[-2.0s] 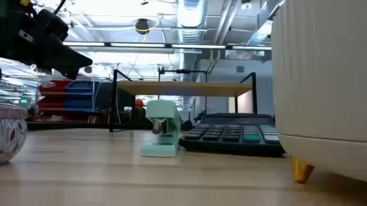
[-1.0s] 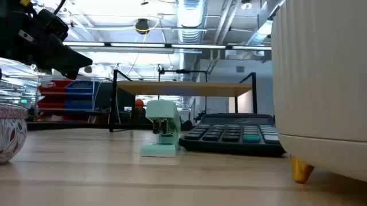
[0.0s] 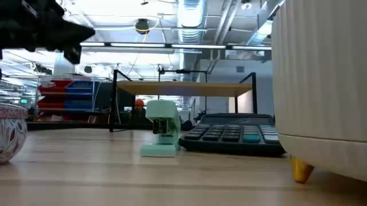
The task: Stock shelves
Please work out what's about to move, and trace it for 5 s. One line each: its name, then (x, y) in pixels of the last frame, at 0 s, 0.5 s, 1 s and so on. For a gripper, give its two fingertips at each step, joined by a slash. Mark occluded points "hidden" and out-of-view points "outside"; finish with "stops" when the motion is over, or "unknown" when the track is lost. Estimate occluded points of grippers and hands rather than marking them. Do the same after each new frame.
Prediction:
mint green stapler: (161, 128) (161, 128) (161, 128) (161, 128) (161, 128) (160, 128) (153, 120) (148, 76) (147, 35) (139, 49) (137, 61)
left gripper: (87, 38)/(95, 32) (112, 22)/(120, 19) (125, 46)/(137, 25) (132, 67)/(163, 38) (135, 101)/(182, 70) (137, 131)/(186, 114) (130, 132)/(169, 129) (136, 83)/(158, 85) (141, 40)/(156, 38) (135, 55)/(145, 54) (131, 67)/(141, 67)

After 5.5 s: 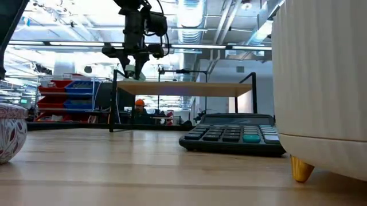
left gripper: (127, 78)/(137, 80) (133, 62)/(144, 61) (140, 46)/(150, 42) (146, 30)/(157, 23) (176, 48)/(184, 36) (206, 67)/(211, 49) outside outside outside outside outside

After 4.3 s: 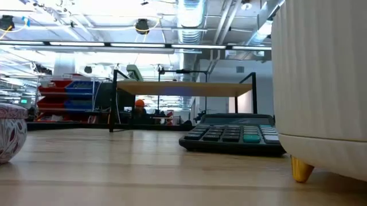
white ribbed pot with gold feet: (339, 87) (339, 87) (339, 87) (339, 87) (339, 87) (337, 86) (326, 69) (258, 21) (192, 7) (191, 33) (189, 54)
right gripper: outside outside outside outside (344, 86)/(364, 89) (345, 85)/(360, 87) (338, 66)/(348, 68) (274, 17)/(282, 19) (212, 7)/(217, 9) (209, 37)/(213, 39) (206, 62)/(210, 64)

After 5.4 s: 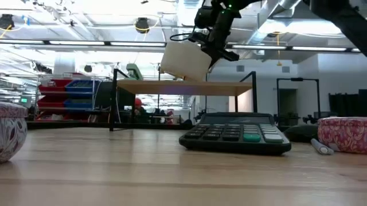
right gripper: (203, 68)/(206, 70) (204, 69)/(207, 71) (203, 68)/(208, 70) (202, 66)/(208, 68) (200, 66)/(206, 69) (199, 66)/(205, 70) (202, 55)/(210, 60) (206, 44)/(215, 49) outside outside outside

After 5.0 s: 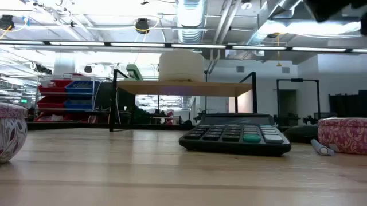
small orange patterned tin: hidden hidden hidden hidden (256, 6) (241, 29) (227, 60) (229, 73) (228, 76) stops
right gripper: outside outside outside outside (248, 5)/(265, 17) (232, 29)/(249, 36) (219, 63)/(234, 63) (222, 77)/(235, 75) (221, 78)/(234, 77) (220, 81)/(234, 79) (220, 77)/(235, 77)

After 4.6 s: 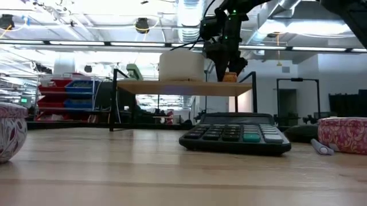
black calculator: (235, 134) (235, 134) (235, 134) (235, 134) (235, 134) (235, 134) (235, 134) (232, 135) (205, 127) (157, 86) (134, 120)
right gripper: (220, 81)/(235, 79) (220, 76)/(236, 77) (234, 11)/(244, 27) outside outside outside (257, 103)/(270, 111) (258, 122)/(270, 127) (243, 114)/(249, 120) (180, 77)/(183, 84) (156, 107)/(160, 112)

